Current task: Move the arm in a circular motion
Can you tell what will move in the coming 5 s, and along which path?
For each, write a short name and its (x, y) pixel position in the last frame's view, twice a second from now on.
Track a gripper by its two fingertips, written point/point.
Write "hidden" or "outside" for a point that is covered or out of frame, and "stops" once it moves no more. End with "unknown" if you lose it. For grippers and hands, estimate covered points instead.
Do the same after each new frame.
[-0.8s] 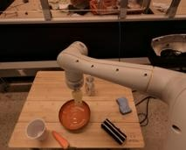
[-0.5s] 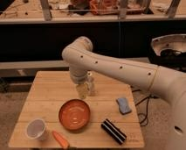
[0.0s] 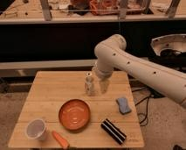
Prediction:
robot's right gripper: (103, 93)/(94, 74) (123, 93)/(116, 73) (140, 102)/(135, 81) (137, 108)/(132, 87) (118, 113)/(113, 91) (94, 117)/(88, 95) (84, 113)/(78, 93) (91, 97)/(83, 80) (93, 84)/(84, 69) (103, 83)/(96, 66) (117, 89)/(113, 72)

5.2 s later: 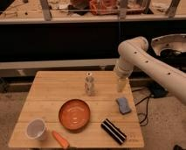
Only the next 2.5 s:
robot's right gripper: (118, 93)/(114, 75) (109, 108)/(104, 89) (95, 118)/(88, 98) (89, 108)/(79, 90) (86, 92)/(76, 77) (91, 84)/(81, 69)

